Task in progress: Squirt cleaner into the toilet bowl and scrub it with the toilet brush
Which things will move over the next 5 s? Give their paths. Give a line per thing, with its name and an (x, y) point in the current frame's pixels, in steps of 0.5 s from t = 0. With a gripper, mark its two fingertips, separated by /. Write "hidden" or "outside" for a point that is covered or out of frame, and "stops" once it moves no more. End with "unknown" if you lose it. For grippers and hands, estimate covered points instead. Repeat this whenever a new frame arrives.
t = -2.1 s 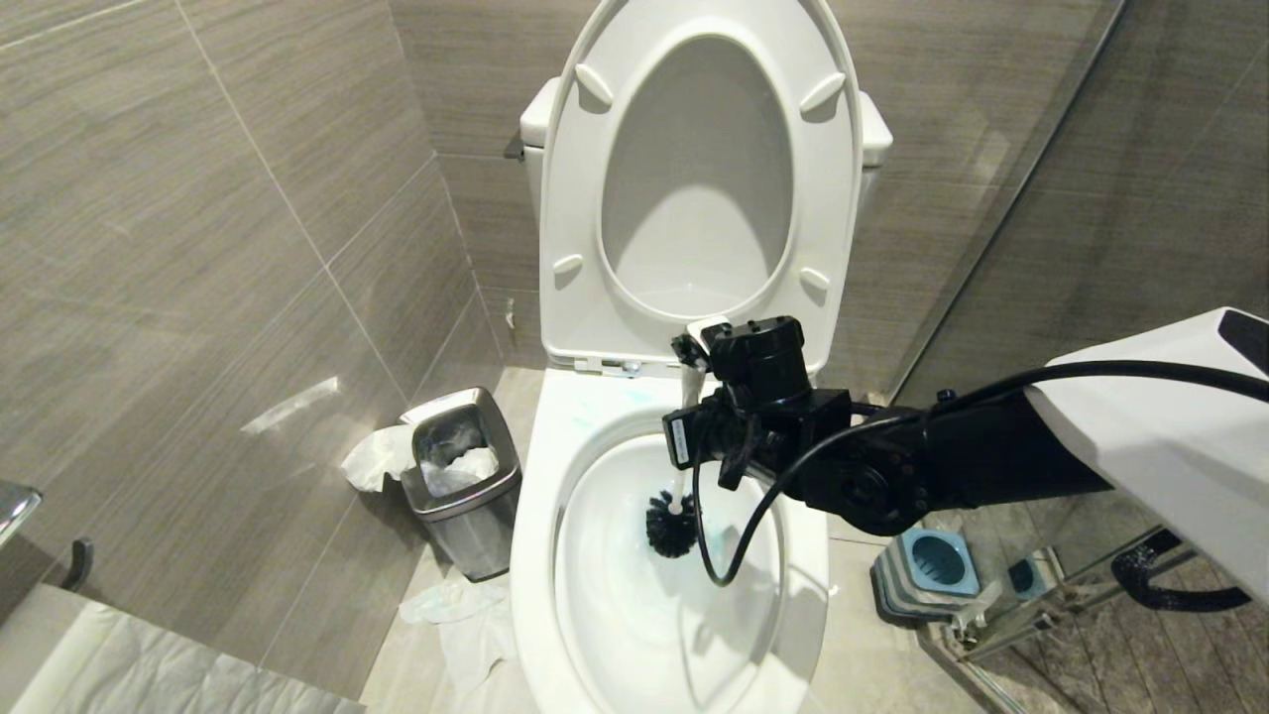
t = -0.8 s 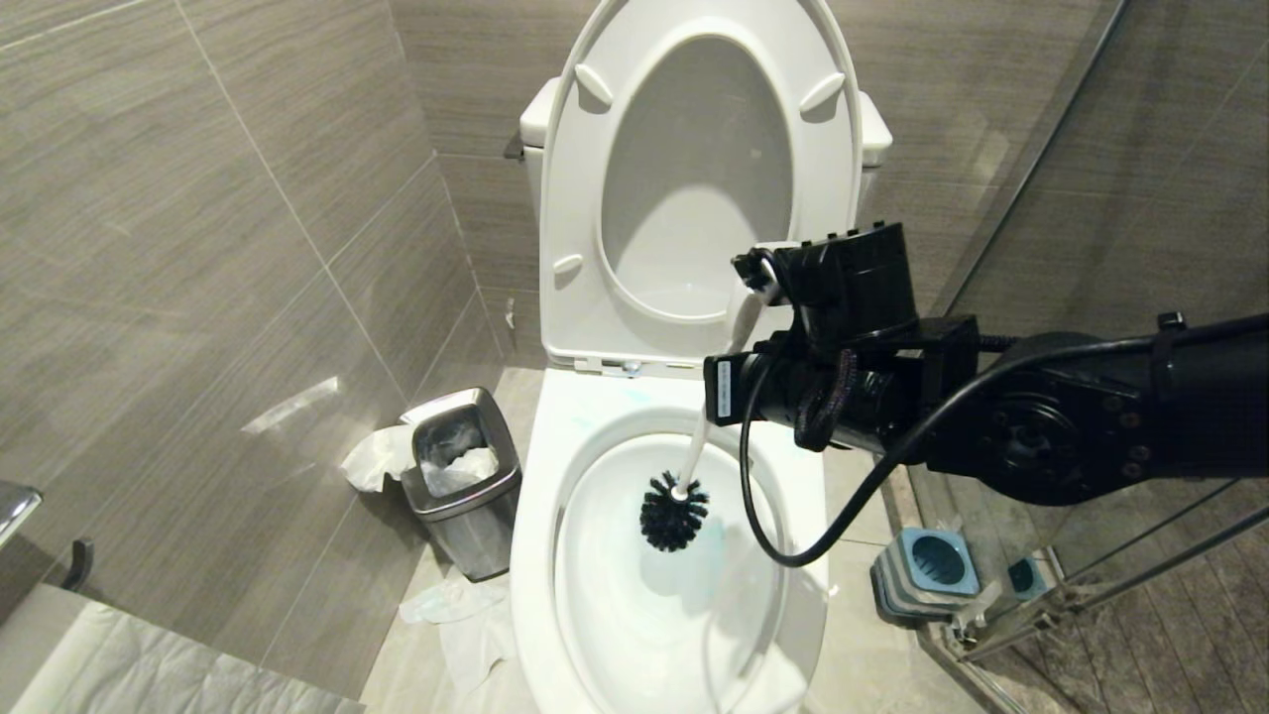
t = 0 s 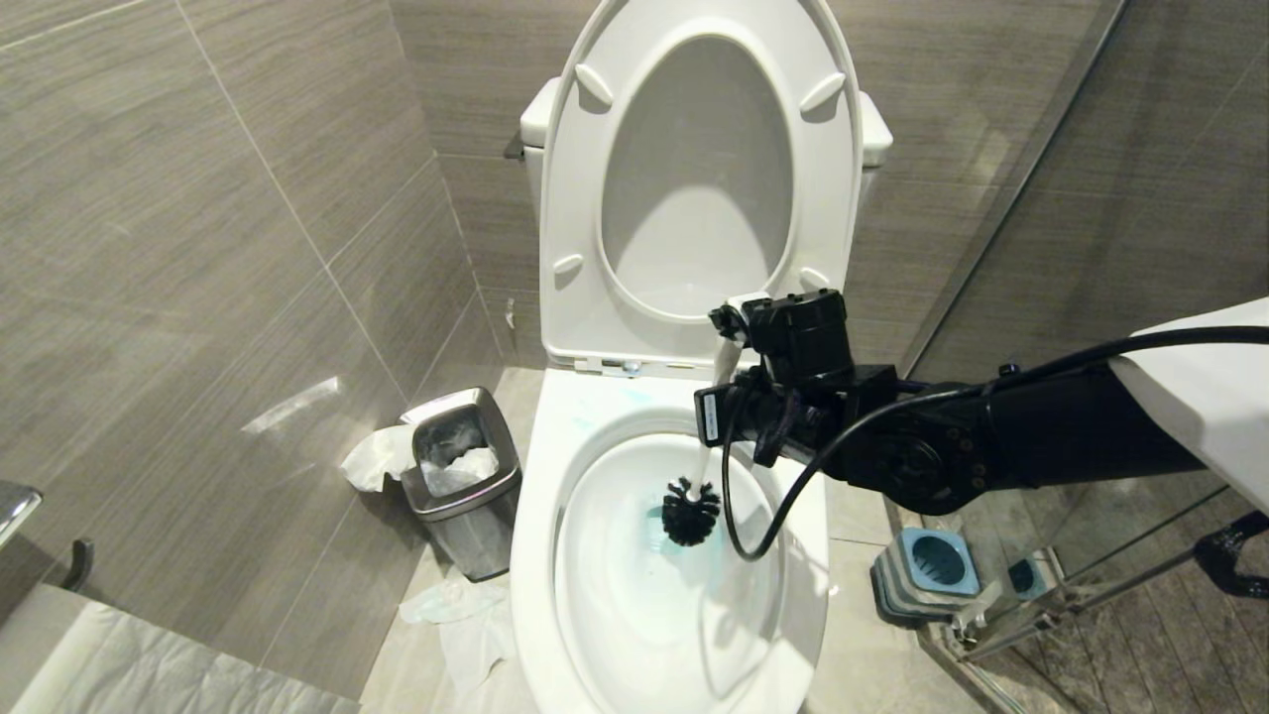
white toilet brush with black bristles: (708, 442) (706, 416) (683, 411) (647, 437) (628, 494) (683, 520) (736, 471) (715, 458) (682, 451) (649, 445) (672, 459)
robot's right gripper: (710, 393)/(721, 391) (713, 367)/(724, 365) (691, 361)/(701, 359) (647, 381)/(658, 378) (618, 441)/(630, 437) (685, 463)/(697, 458) (737, 423)/(749, 420) (732, 385)/(744, 383) (694, 369)/(705, 366) (650, 389)/(661, 386) (643, 431)/(655, 427)

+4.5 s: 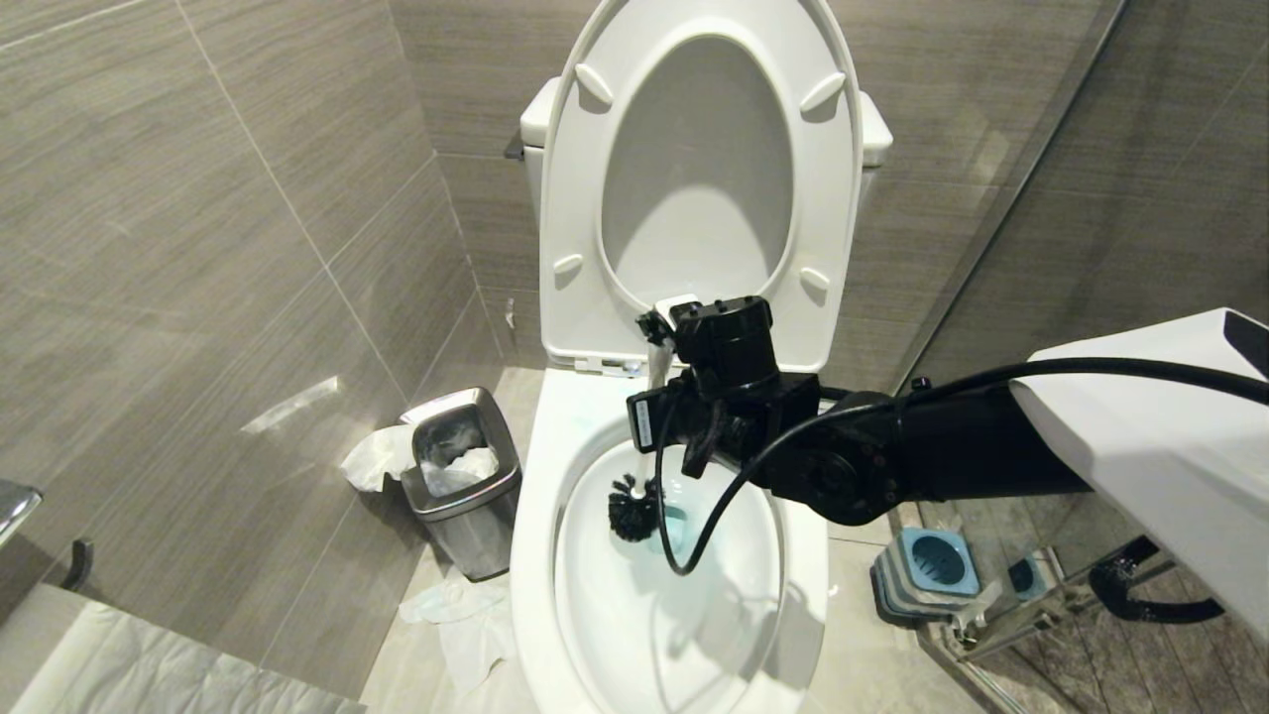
white toilet brush with black bristles: (646, 444) (674, 460) (701, 476) (711, 470) (711, 450) (706, 430) (680, 418) (652, 438) (670, 447) (687, 457) (697, 449)
robot's right gripper: (647, 392)/(658, 389) (646, 434)/(658, 430) (694, 442)/(707, 438) (733, 419)/(745, 415) (725, 392)/(737, 390) (708, 379)/(719, 376) (686, 367)/(697, 365) (635, 392)/(647, 388) (610, 445)/(622, 439) (670, 455)/(683, 449) (702, 392)/(715, 388)

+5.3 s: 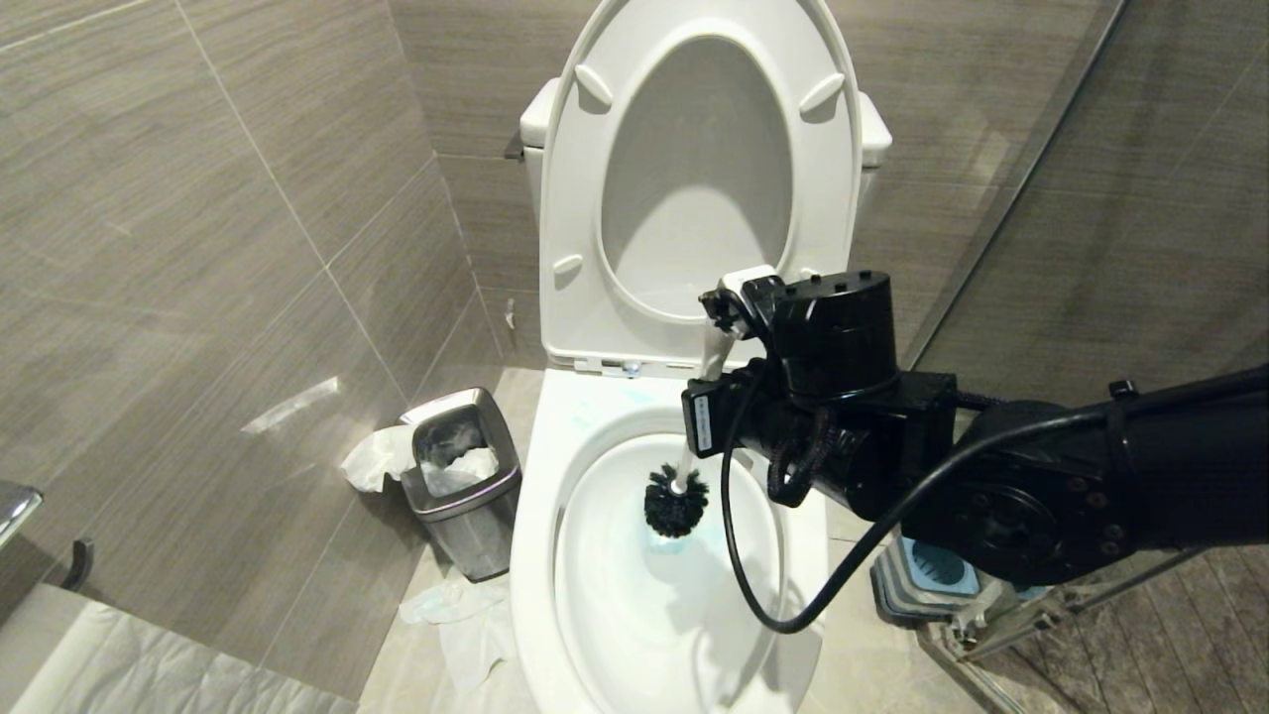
white toilet brush with black bristles: (696, 426) (685, 438) (674, 449) (707, 441) (693, 456) (682, 467) (704, 440) (726, 413) (736, 390) (737, 370) (769, 351)
robot's right gripper: (698, 381)/(711, 377) (675, 402)/(687, 399) (668, 404)/(679, 401) (716, 391)/(728, 387) (688, 411)/(700, 407) (680, 419)/(692, 416) (723, 395)/(736, 391) (742, 363)/(755, 359) (744, 339)/(758, 335) (742, 319)/(756, 315) (764, 312)/(778, 309)

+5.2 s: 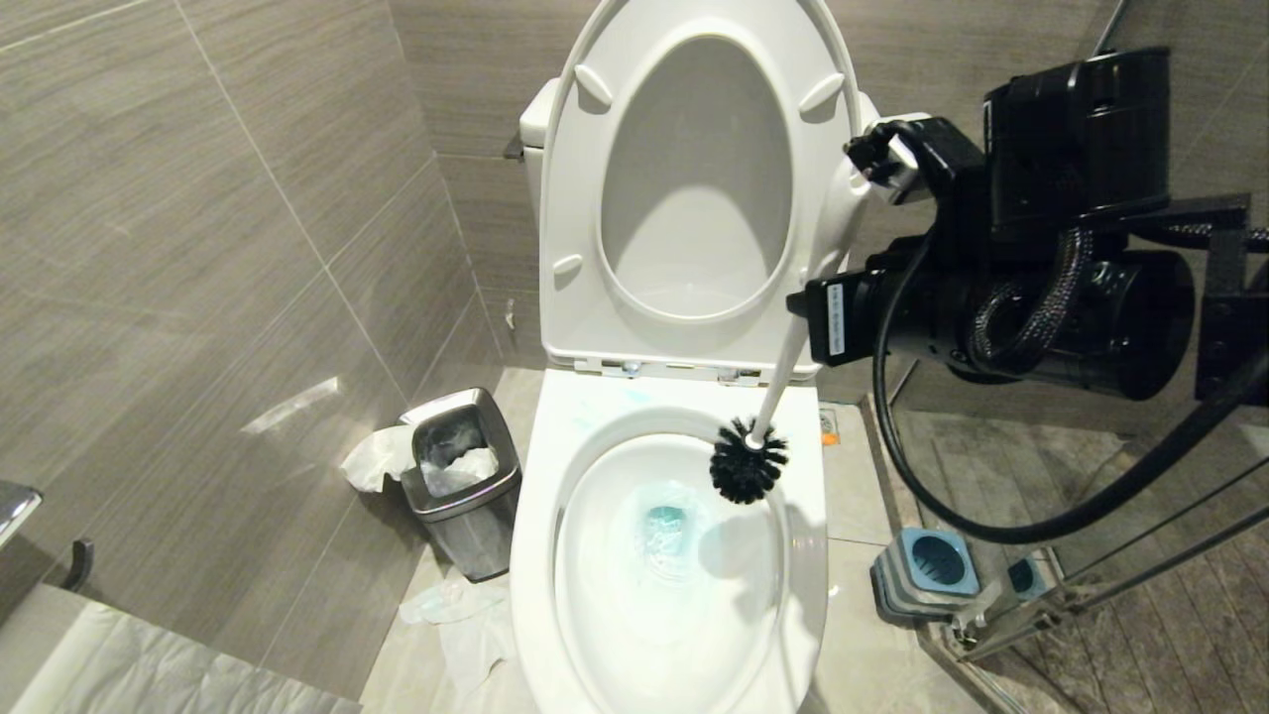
white toilet brush with black bristles: (793, 343) (907, 293) (991, 306) (1061, 328) (1071, 374) (1056, 426) (1039, 452) (1031, 466) (1022, 480) (1011, 489) (1003, 495)
robot's right gripper: (799, 296)/(813, 293) (914, 242)/(929, 239) (1024, 234)/(1040, 232) (1090, 264)/(1106, 263) (1093, 323)/(1108, 322) (1078, 381)/(1093, 381) (1058, 412)/(1071, 413) (1040, 431)/(1053, 432) (1040, 441)/(1053, 443) (1029, 444)/(1041, 445) (1016, 463)/(1027, 465)

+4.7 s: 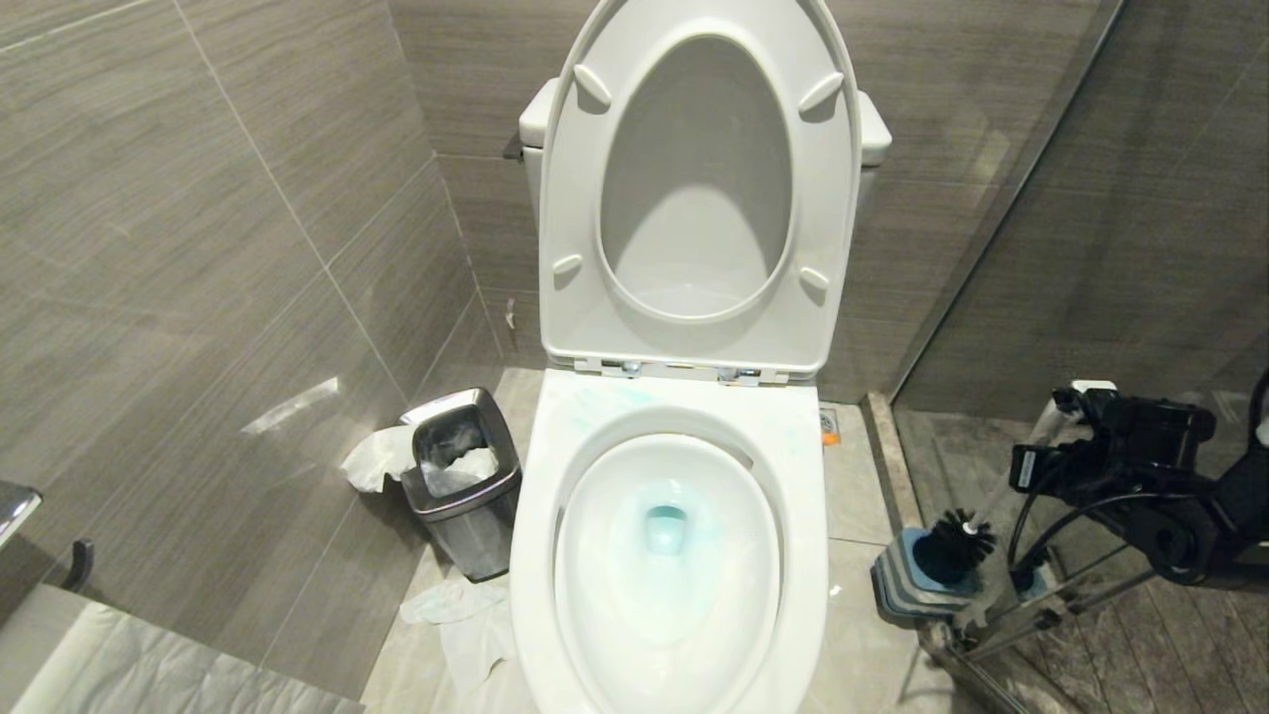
white toilet brush with black bristles: (1005, 492) (1001, 498) (997, 503) (993, 508) (992, 509) (990, 513) (985, 521) stops
robot's right gripper: (1022, 449)/(1033, 450) (1012, 472)/(1023, 473) (1003, 480)/(1014, 481) (1003, 491)/(1014, 492) (1004, 492)/(1014, 494) (1002, 500)/(1012, 501) (998, 511)/(1009, 513) (993, 505)/(1029, 511) (988, 493)/(1053, 503) (1002, 518)/(1083, 529) (1025, 509)/(1113, 519)

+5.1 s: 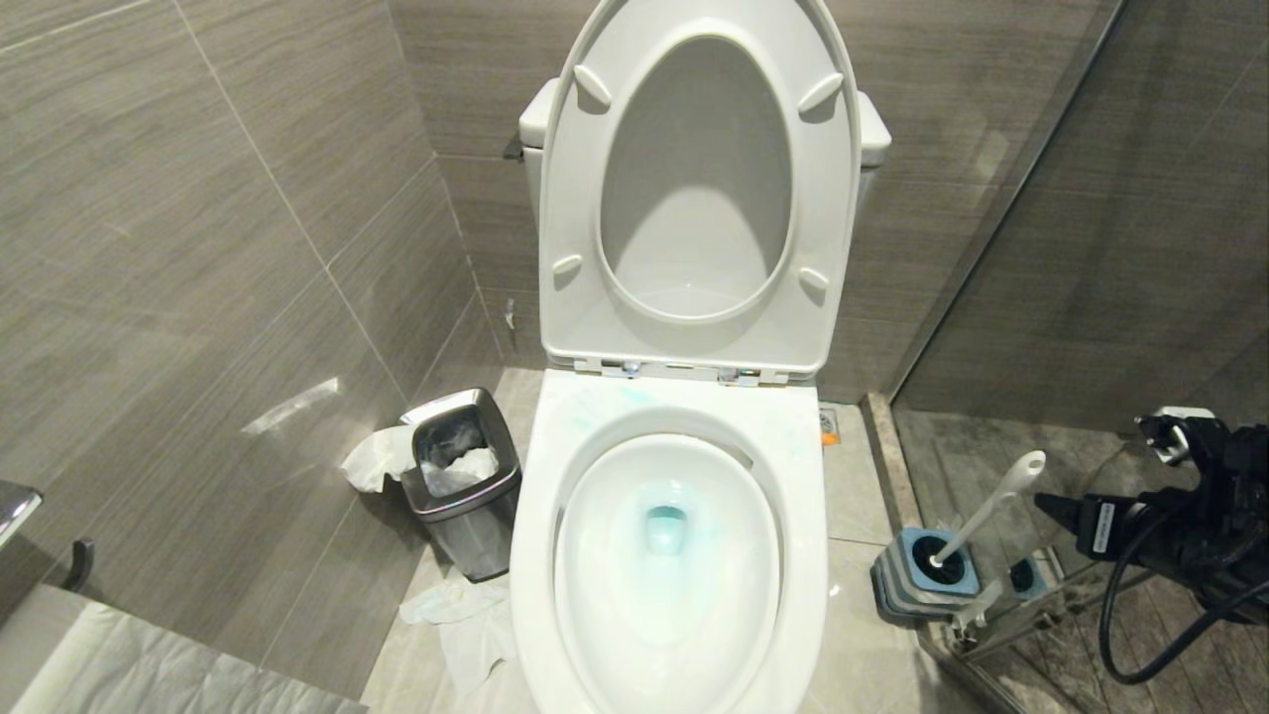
robot's right gripper: (1040, 499)/(1111, 506) (1096, 461)/(1098, 461) (1087, 435)/(1088, 435) (1134, 385)/(1136, 385) (1265, 454)/(1267, 454) outside outside outside outside outside outside

